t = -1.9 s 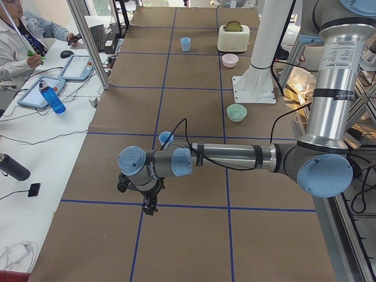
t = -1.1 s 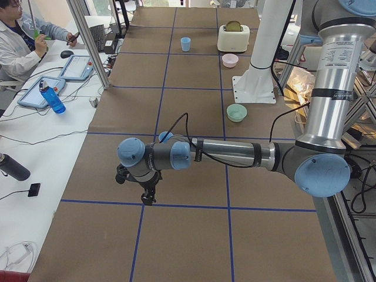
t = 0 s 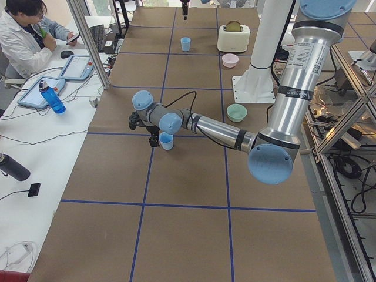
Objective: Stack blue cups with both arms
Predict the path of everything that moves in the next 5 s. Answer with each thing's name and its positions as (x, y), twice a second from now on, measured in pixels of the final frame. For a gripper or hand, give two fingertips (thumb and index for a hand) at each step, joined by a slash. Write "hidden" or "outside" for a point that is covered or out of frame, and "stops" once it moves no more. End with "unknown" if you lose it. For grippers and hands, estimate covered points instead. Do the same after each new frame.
light blue cup: (166, 141) (166, 141) (166, 141) (166, 141) hidden hidden (170, 98) (178, 87) (184, 80) (188, 78) (190, 78)
left gripper: (153, 147)/(156, 144) (156, 148)/(159, 145) (159, 150)/(162, 146) (162, 150)/(165, 146) (164, 147)/(167, 144) (166, 127)/(167, 123) (170, 102)/(171, 98) (179, 91)/(180, 87) (187, 83)/(187, 79) (191, 81)/(190, 77) (193, 81)/(193, 77)
right gripper: (185, 20)/(185, 18) (186, 24)/(186, 22) (186, 28)/(186, 26) (186, 31)/(186, 29) (184, 33)/(184, 32) (183, 37)/(183, 36) (183, 41)/(183, 39) (184, 39)/(184, 37) stops
hand on the left: (48, 35)/(52, 37) (51, 37)/(54, 38) (54, 38)/(57, 40) stops

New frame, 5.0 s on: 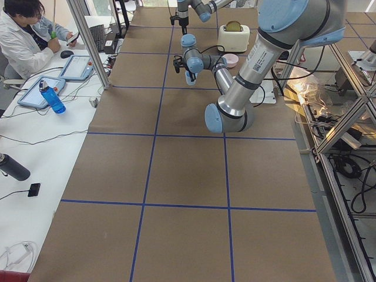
light blue cup: (190, 78) (189, 80) (187, 83) stops
light blue cup: hidden hidden hidden (176, 43) (175, 43) hidden hidden hidden hidden (188, 69) (188, 70)
left gripper: (193, 81)/(193, 77) (191, 83)/(191, 79) (190, 86)/(190, 82) (189, 87)/(189, 83) (190, 86)/(189, 83) (187, 87)/(187, 84) (182, 88)/(183, 85) (176, 93)/(177, 90) (166, 104)/(168, 101) (156, 114)/(159, 112) (152, 119)/(155, 117)
right gripper: (185, 38)/(185, 36) (182, 38)/(182, 37) (179, 39)/(178, 37) (176, 40)/(176, 38) (175, 40)/(175, 38) (175, 40)/(175, 38) (175, 40)/(175, 39) (177, 44)/(177, 43) (181, 53)/(181, 51) (186, 62)/(186, 60) (187, 67)/(187, 65)

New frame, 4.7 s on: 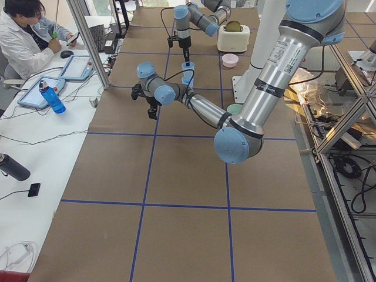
light blue cup: (188, 69) (188, 71) (188, 72) (188, 74) (188, 77) (187, 80) stops
left gripper: (152, 119)/(155, 116) (152, 119)/(155, 117) (152, 120)/(155, 117) (150, 121)/(153, 118) (144, 122)/(148, 121) (139, 124)/(143, 123) (133, 136)/(138, 135) (127, 156)/(132, 154) (120, 175)/(127, 173) (133, 190)/(139, 187) (143, 200)/(148, 197)
right gripper: (187, 66)/(187, 64) (187, 67)/(187, 65) (187, 69)/(187, 67) (185, 67)/(185, 65) (179, 61)/(179, 58) (172, 54)/(173, 52) (171, 43)/(171, 41) (173, 28)/(173, 26) (175, 12)/(175, 11) outside outside

